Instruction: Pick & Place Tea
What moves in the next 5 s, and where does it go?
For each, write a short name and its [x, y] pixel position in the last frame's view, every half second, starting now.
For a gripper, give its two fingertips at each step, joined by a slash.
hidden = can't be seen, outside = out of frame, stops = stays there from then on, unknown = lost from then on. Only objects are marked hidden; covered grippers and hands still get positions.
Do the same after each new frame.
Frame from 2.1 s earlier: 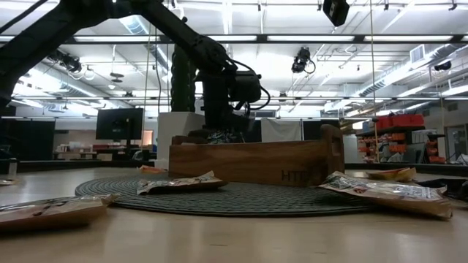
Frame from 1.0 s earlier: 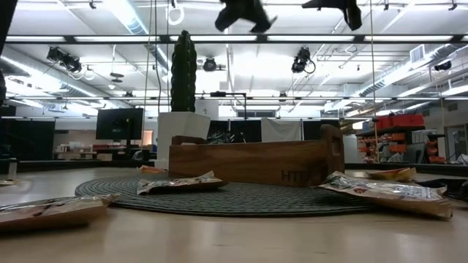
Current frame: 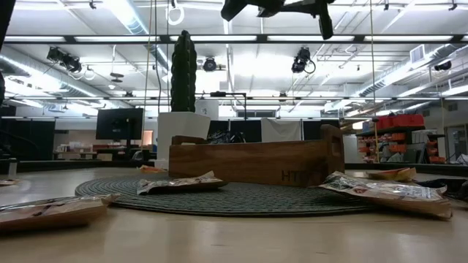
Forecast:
black tea packet: [290, 8] [282, 9] [275, 9] [277, 10] [278, 14] [280, 16] [281, 18] [282, 20] [274, 23] [245, 38] [264, 25]
robot's left gripper: [277, 9]/[277, 9] [280, 1]/[279, 4] outside outside [261, 1]/outside [270, 4]/outside [282, 13]/[283, 5] [282, 9]/[282, 7] [279, 9]/[279, 9] [238, 29]/[238, 29] [261, 19]/[261, 19]
robot's right gripper: [275, 2]/[276, 8] [276, 6]/[276, 6] [277, 7]/[277, 7] [279, 9]/[279, 9] [281, 10]/[281, 10] [284, 15]/[284, 15] [286, 19]/[286, 19] [286, 19]/[286, 19] [286, 15]/[286, 18] outside/[300, 15] [309, 18]/[310, 32]

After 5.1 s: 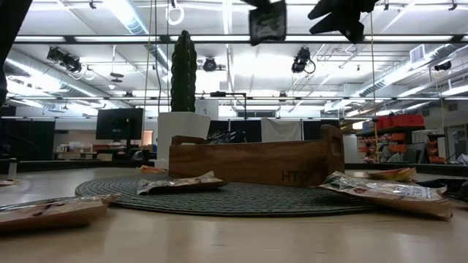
black tea packet: [268, 23] [233, 94] [216, 96] [205, 125] [206, 133] [206, 141] [207, 146] stops
robot's left gripper: [271, 11]/[271, 11] [240, 79]/[240, 79] [220, 80]/[220, 80] [210, 109]/[210, 109] [212, 117]/[212, 117] [213, 139]/[212, 139] [219, 118]/[213, 121] [220, 85]/[216, 91] [227, 46]/[232, 43] [229, 42]/[234, 38] [229, 42]/[235, 38]
robot's right gripper: [309, 18]/[310, 32] [311, 22]/[313, 35] [309, 21]/[312, 35] [309, 22]/[312, 35] [309, 22]/[312, 36] [309, 22]/[312, 36] [309, 23]/[312, 36] [343, 33]/[343, 47] [429, 58]/[412, 78] [464, 159]/[435, 165] [461, 200]/[433, 198]

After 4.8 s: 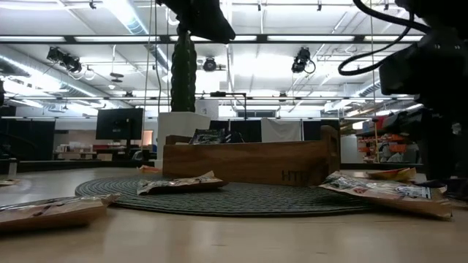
robot's left gripper: [229, 42]/[235, 38] [229, 42]/[235, 38] [229, 42]/[235, 38] [229, 42]/[235, 38] [229, 42]/[235, 38] [229, 42]/[235, 38] [231, 39]/[237, 34] outside outside outside outside
robot's right gripper: [463, 194]/[433, 193] [446, 200]/[443, 200] [442, 168]/[438, 168] [452, 172]/[407, 171] [451, 199]/[420, 194] [439, 179]/[438, 179] [358, 65]/[358, 65] outside outside outside outside

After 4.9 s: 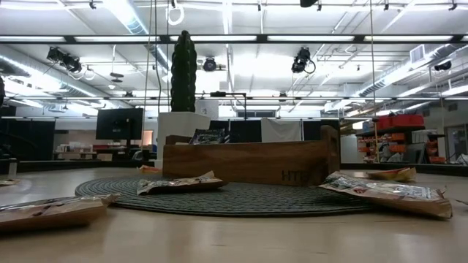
black tea packet: hidden hidden hidden hidden [192, 63] [178, 106] [191, 100] [196, 109] [198, 122] [201, 130] [205, 137]
robot's left gripper: outside outside outside outside [187, 63]/[187, 63] [174, 105]/[174, 105] [178, 101]/[178, 101] [196, 92]/[195, 92] [191, 113]/[191, 113] [196, 128]/[196, 128] [203, 134]/[203, 134]
robot's right gripper: outside outside outside outside [311, 8]/[312, 12] [308, 20]/[308, 21] [309, 21]/[309, 22] [309, 21]/[309, 22] stops

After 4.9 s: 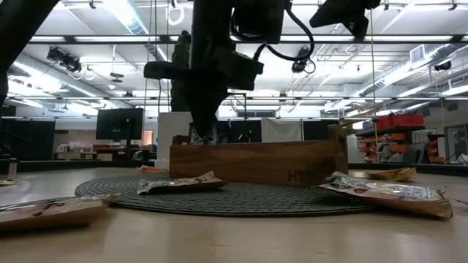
brown tea packet: [465, 203] [465, 203] [465, 203] [465, 203] [465, 203] [465, 203] [465, 203] [465, 203] [465, 203] [462, 197] [459, 191]
robot's left gripper: [202, 134]/[202, 134] [211, 134]/[204, 135] [208, 132]/[193, 134] [202, 125]/[184, 127] [201, 90]/[193, 93] [200, 19]/[209, 16] stops
robot's right gripper: [311, 24]/[311, 25] [311, 24]/[311, 25] [311, 24]/[311, 25] [311, 24]/[311, 25] [317, 32]/[317, 33] [367, 80]/[365, 86] [451, 69]/[423, 91] outside outside outside outside

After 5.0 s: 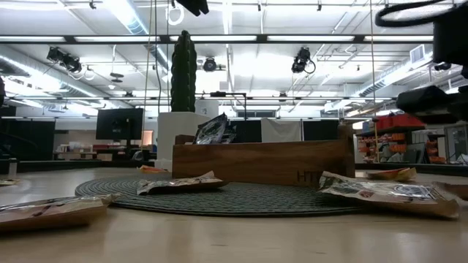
brown tea packet: [459, 191] [435, 89] [320, 28] [282, 2] [277, 1] [274, 1] [273, 1] [273, 0] [273, 0] hidden hidden
robot's left gripper: [199, 16]/[207, 14] [222, 1]/outside outside outside outside outside outside outside outside outside outside
robot's right gripper: outside [417, 90]/[417, 90] [322, 28]/[322, 28] outside outside outside outside outside outside outside outside

